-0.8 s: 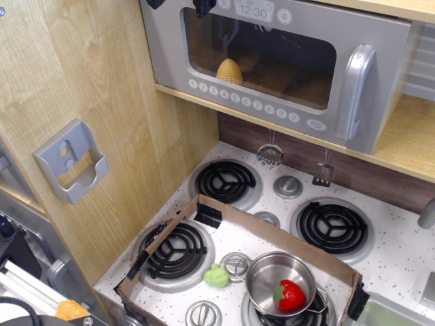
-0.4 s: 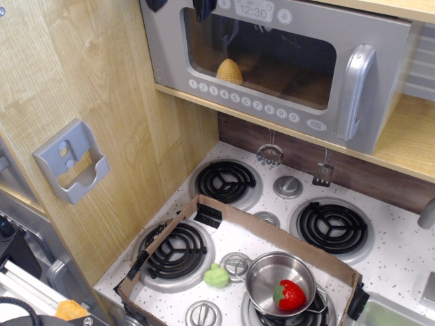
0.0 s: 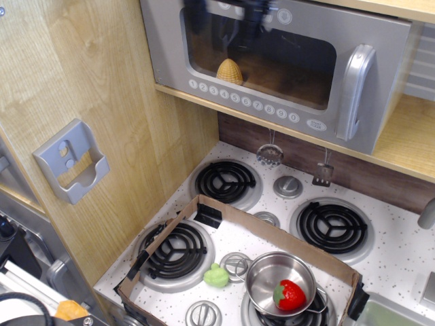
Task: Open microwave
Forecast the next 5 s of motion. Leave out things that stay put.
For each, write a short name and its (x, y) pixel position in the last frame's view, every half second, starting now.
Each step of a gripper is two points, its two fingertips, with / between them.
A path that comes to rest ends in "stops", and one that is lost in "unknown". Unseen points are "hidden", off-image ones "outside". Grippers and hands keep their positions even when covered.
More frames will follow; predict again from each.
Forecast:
gray microwave door: (273, 62) (273, 62) (273, 62) (273, 62) (273, 62) (272, 65) (269, 70) (260, 79) (255, 84) (258, 82) (259, 81)
black robot gripper: (196, 33)/(245, 46) (242, 66)/(295, 82) (288, 98)/(344, 118) (312, 104)/(369, 125) (323, 91)/(377, 112) (324, 93)/(371, 110) (320, 104)/(355, 113) (286, 133)/(325, 143) (278, 174)/(342, 179) (362, 164)/(415, 170) outside

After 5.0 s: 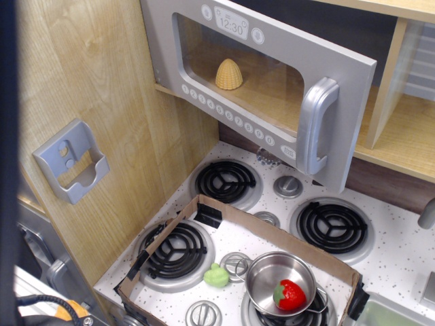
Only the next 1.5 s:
gray microwave door: (259, 81) (259, 81) (247, 89) (222, 102)
black robot gripper: outside (424, 97)/(434, 119) (339, 99)/(378, 121) (267, 117)/(323, 137)

